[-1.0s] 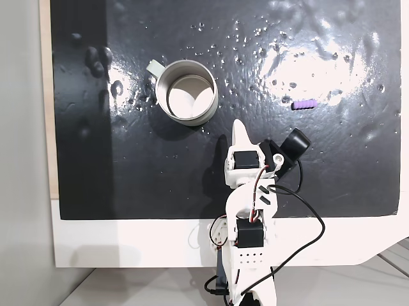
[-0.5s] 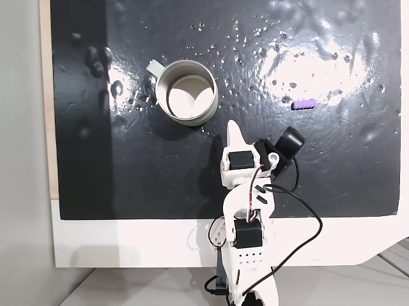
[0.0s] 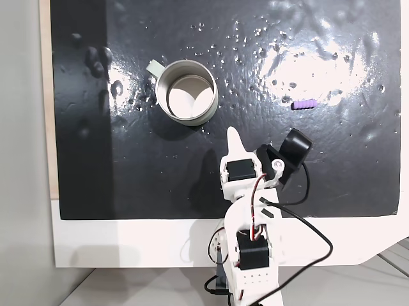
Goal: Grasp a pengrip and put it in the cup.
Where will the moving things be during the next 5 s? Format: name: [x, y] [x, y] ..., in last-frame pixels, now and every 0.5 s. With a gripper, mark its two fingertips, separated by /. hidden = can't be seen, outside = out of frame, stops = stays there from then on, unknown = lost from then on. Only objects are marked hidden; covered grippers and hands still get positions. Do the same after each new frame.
purple pen grip: [304, 105] [304, 105] [304, 105] [304, 105] [304, 104] [305, 104] [303, 97] [300, 90] [299, 85] hidden hidden
gripper: [236, 127]/[236, 127] [262, 124]/[262, 124] [308, 112]/[312, 92] [312, 126]/[315, 96] [317, 122]/[317, 96] [313, 119]/[312, 99] [314, 115]/[314, 114] [317, 99]/[317, 98] [267, 66]/[267, 65] [179, 86]/[178, 85] [193, 96]/[178, 64]

